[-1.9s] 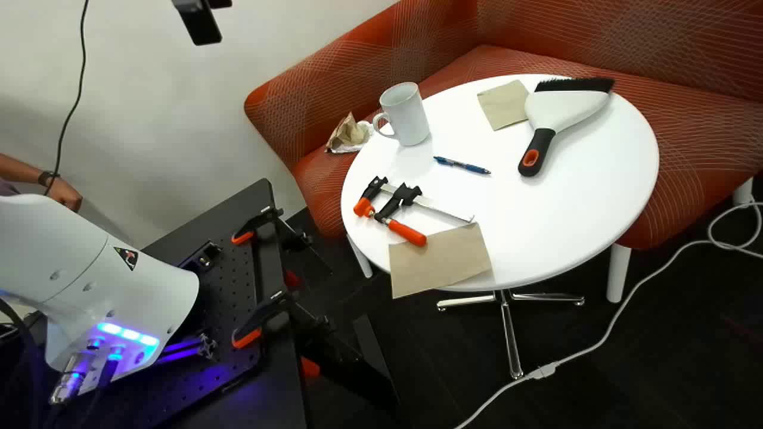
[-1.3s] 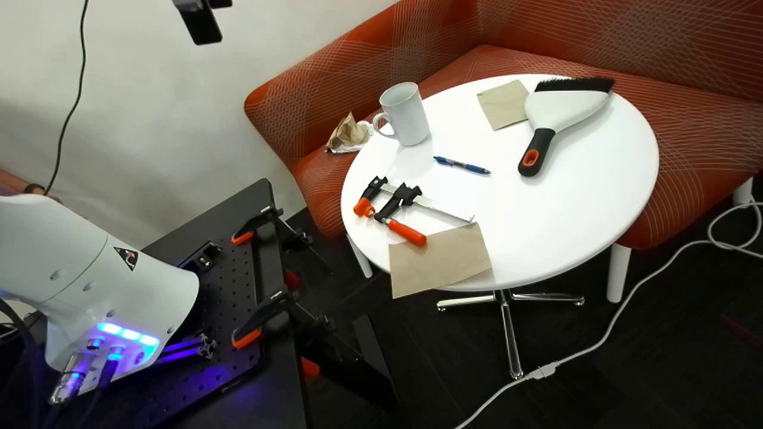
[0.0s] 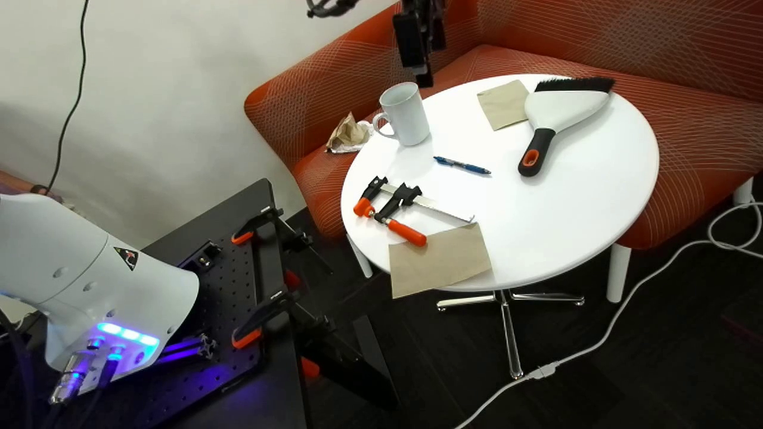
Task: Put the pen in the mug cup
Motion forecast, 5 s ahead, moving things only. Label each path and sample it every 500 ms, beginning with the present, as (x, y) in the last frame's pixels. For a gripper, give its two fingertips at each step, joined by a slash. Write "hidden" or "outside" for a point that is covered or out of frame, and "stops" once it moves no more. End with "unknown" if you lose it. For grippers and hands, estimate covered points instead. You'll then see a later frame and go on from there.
blue pen: (461, 166) (461, 166) (461, 166) (461, 166) (461, 166) (461, 166) (461, 166) (462, 165) (462, 155) (454, 124) (432, 90)
gripper: (429, 84)/(439, 50) (432, 97)/(444, 63) (439, 106)/(452, 73) (469, 131)/(483, 98) (471, 151)/(486, 121) (472, 166)/(488, 138) (477, 176)/(494, 148) (485, 171)/(495, 157) (490, 164)/(493, 161) (493, 126)/(494, 123) (470, 70)/(469, 68)

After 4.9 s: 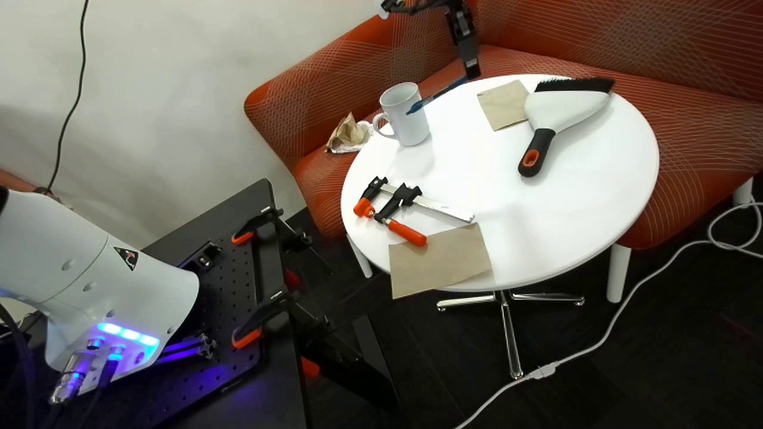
blue pen: (439, 94) (390, 62) (381, 58) (375, 55) (388, 57) (393, 58) (390, 52) (379, 42) (367, 41) (368, 49) (377, 60)
gripper: (476, 76)/(475, 74) (423, 38)/(420, 37) (409, 31)/(405, 31) (409, 33)/(405, 33) (414, 34)/(409, 34) (401, 35)/(395, 36) (384, 27)/(378, 29) (366, 14)/(361, 17) (347, 9)/(343, 12) (355, 19)/(351, 21) (366, 31)/(362, 33)

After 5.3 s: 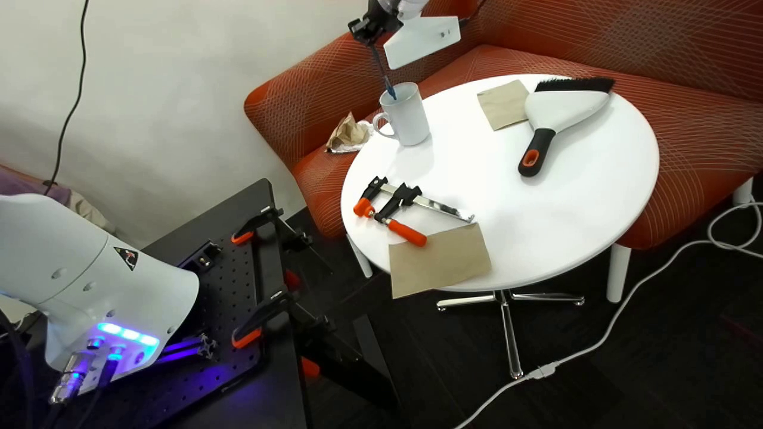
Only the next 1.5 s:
blue pen: (383, 70) (389, 88) (399, 95) (397, 107)
gripper: (371, 41)/(367, 43) (379, 60)/(375, 62) (396, 66)/(381, 72) (395, 41)/(361, 57)

